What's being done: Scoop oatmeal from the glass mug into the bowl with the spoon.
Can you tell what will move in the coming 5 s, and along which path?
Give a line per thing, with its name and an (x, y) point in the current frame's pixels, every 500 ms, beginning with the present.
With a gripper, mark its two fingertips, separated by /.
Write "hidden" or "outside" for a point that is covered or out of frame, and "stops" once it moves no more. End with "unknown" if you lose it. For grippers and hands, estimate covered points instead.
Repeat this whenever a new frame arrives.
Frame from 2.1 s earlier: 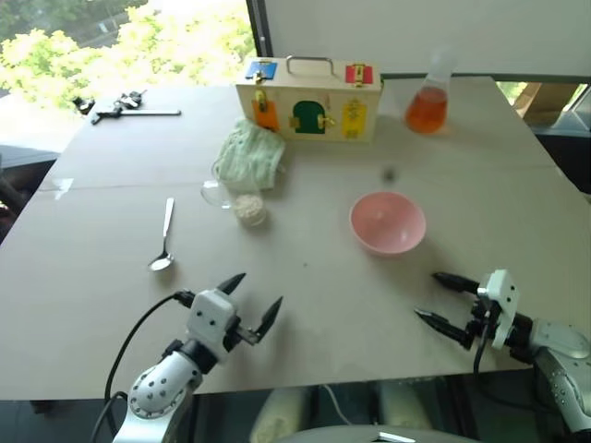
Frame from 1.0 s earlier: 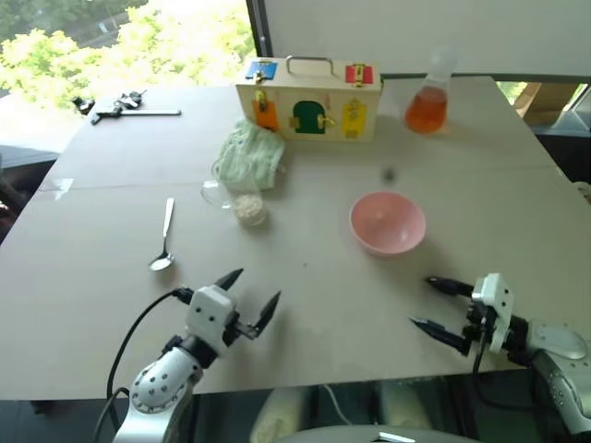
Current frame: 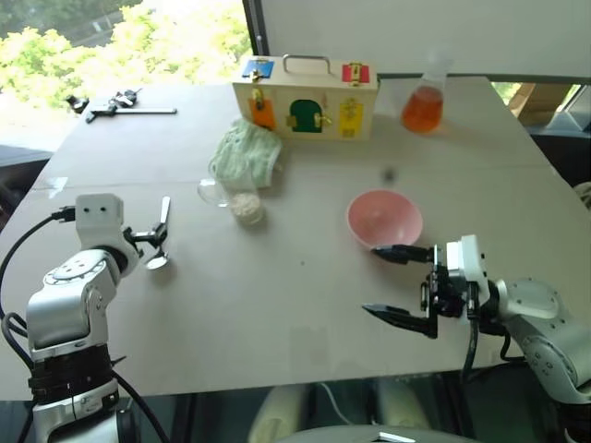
metal spoon: (161, 238) (163, 238) (158, 233) (145, 202) (250, 201) (289, 202) (318, 202) (315, 202) (318, 203) (320, 204) (327, 200)
left gripper: (113, 224)/(164, 224) (140, 232)/(178, 233) (156, 229)/(161, 230) (144, 196)/(150, 196) (252, 197)/(256, 201) (291, 198)/(294, 202) (321, 198)/(324, 203) (321, 199)/(324, 204) (323, 201)/(326, 206) (321, 195)/(326, 207) (293, 159)/(315, 200)
right gripper: (370, 250)/(361, 306) (369, 246)/(358, 303) (371, 247)/(360, 302) (370, 244)/(360, 297) (366, 215)/(353, 258) (360, 204)/(345, 229) (354, 195)/(340, 204) (349, 191)/(343, 196) (349, 189)/(340, 195) (345, 190)/(343, 194) (351, 186)/(351, 191)

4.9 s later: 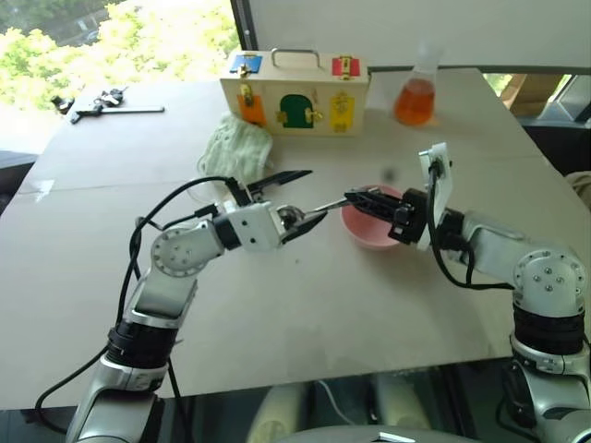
metal spoon: (323, 206) (344, 178) (356, 168) (354, 159) (358, 158) (360, 161) (360, 163) (359, 163) (360, 161) (356, 155) (345, 149)
glass mug with oatmeal: (225, 189) (222, 190) (217, 191) (220, 188) (223, 185) (223, 184) (223, 184) (223, 183) (230, 189) (254, 193) (289, 184)
left gripper: (312, 171)/(328, 211) (217, 112)/(261, 157) (110, 147)/(158, 168) (169, 174)/(208, 191) (170, 174)/(209, 191) (165, 173)/(205, 187) (161, 171)/(200, 183) (175, 160)/(208, 177) (202, 173)/(208, 178) (227, 178)/(233, 183) (265, 165)/(272, 169)
right gripper: (346, 192)/(345, 197) (370, 164)/(372, 169) (385, 154)/(387, 160) (385, 141)/(386, 148) (390, 141)/(392, 148) (391, 144)/(393, 151) (390, 148)/(392, 155) (389, 148)/(392, 155) (390, 146)/(393, 153) (383, 140)/(385, 146) (366, 131)/(363, 137)

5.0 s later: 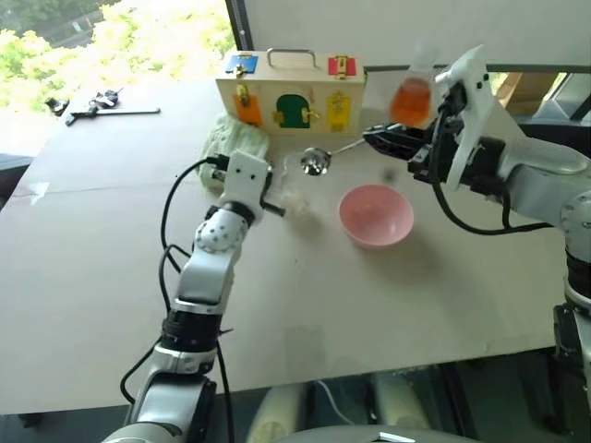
metal spoon: (345, 149) (332, 174) (331, 169) (329, 173) (336, 167) (340, 160) (342, 153) (342, 154) (345, 154) (349, 150) (356, 144)
glass mug with oatmeal: (289, 184) (310, 177) (312, 177) (310, 180) (310, 179) (307, 177) (301, 174) (295, 174) (303, 176) (296, 175) (289, 174)
pink bowl: (376, 216) (375, 216) (373, 216) (374, 216) (372, 215) (369, 215) (365, 214) stops
left gripper: (265, 165)/(272, 169) (279, 149)/(285, 152) (283, 150)/(290, 154) (283, 149)/(290, 152) (281, 149)/(288, 153) (278, 148)/(285, 152) (272, 146)/(278, 150) (265, 145)/(272, 149) (272, 147)/(279, 150) (265, 146)/(271, 150) (257, 144)/(263, 149)
right gripper: (366, 131)/(363, 137) (344, 156)/(341, 162) (341, 149)/(337, 153) (338, 156)/(335, 161) (353, 146)/(350, 151) (361, 137)/(359, 142) (365, 127)/(364, 134) (369, 127)/(368, 134) (373, 129)/(372, 136) (378, 125)/(377, 132) (385, 118)/(385, 126)

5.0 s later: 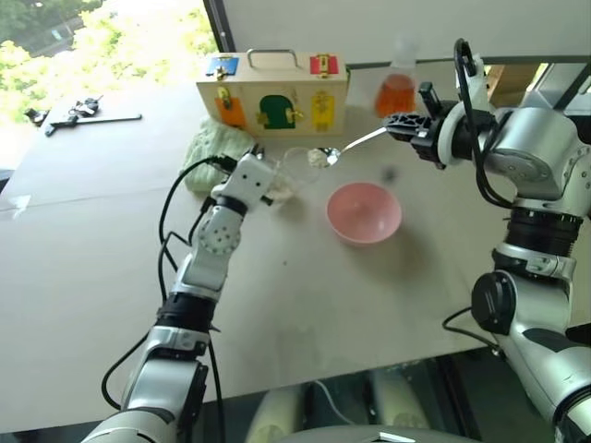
metal spoon: (356, 144) (376, 147) (395, 177) (407, 216) (415, 225) (413, 206) (416, 194) (414, 124) (345, 150) (322, 178) (287, 174)
glass mug with oatmeal: (289, 174) (285, 171) (281, 168) (281, 166) (282, 166) (282, 166) (282, 166) (284, 170) (306, 175) (312, 172) (277, 177)
pink bowl: (364, 214) (364, 214) (363, 214) (372, 220) (377, 224) (371, 216) stops
left gripper: (257, 144)/(263, 149) (254, 142)/(261, 146) (251, 138)/(257, 143) (251, 137)/(258, 141) (251, 137)/(258, 142) (251, 138)/(257, 142) (250, 138)/(257, 143) (257, 142)/(263, 146) (278, 150)/(284, 153) (283, 150)/(289, 153) (243, 162)/(249, 164)
right gripper: (385, 118)/(385, 126) (412, 128)/(410, 136) (428, 166)/(429, 174) (432, 205)/(434, 212) (433, 211)/(433, 216) (429, 195)/(426, 201) (430, 188)/(428, 195) (453, 113)/(452, 122) (377, 132)/(375, 138) (368, 126)/(360, 130) (400, 107)/(391, 113)

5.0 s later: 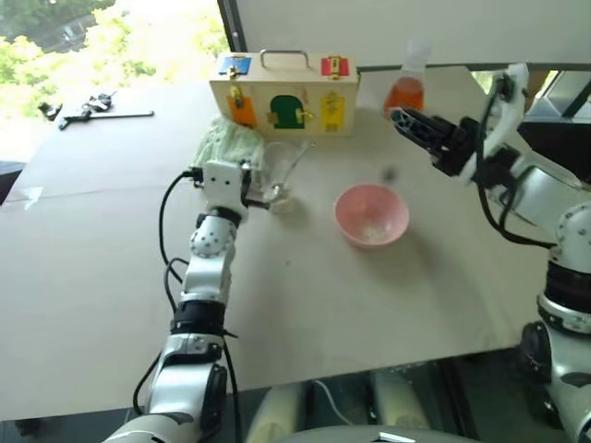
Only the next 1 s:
left gripper: (243, 162)/(249, 164) (214, 186)/(252, 187) (211, 228)/(252, 240)
right gripper: (400, 107)/(391, 113) (461, 187)/(435, 194) (476, 238)/(446, 253)

